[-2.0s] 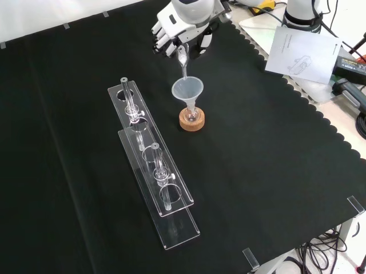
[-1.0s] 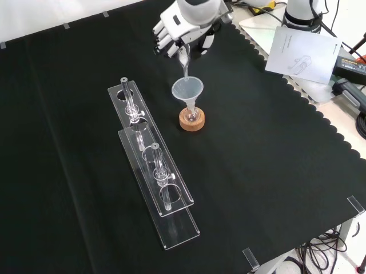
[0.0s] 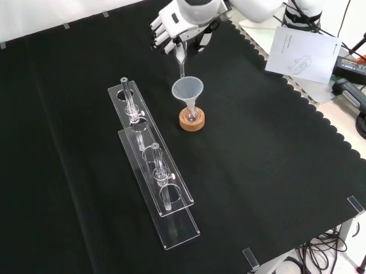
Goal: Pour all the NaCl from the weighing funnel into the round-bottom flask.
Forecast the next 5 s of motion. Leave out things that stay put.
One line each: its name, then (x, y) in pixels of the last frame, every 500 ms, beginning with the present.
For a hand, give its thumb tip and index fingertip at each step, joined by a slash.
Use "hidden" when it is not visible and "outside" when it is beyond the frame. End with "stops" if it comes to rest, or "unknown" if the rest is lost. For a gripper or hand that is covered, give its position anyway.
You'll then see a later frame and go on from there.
glass weighing funnel: (181, 55) (184, 62) (186, 64) stops
white five-fingered robot hand: (192, 54)/(170, 54) (195, 60)/(173, 61) (196, 61)/(175, 62) (196, 60)/(174, 63) (196, 61)/(174, 64) stops

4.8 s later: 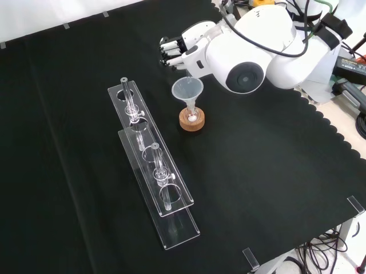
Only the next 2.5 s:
glass weighing funnel: (188, 67) (186, 64) (184, 57) (179, 45) (172, 32) (167, 21)
white five-fingered robot hand: (196, 61)/(175, 68) (195, 59)/(174, 64) (194, 53)/(172, 55) (190, 44)/(167, 42) (183, 33)/(160, 27) (178, 24)/(154, 15)

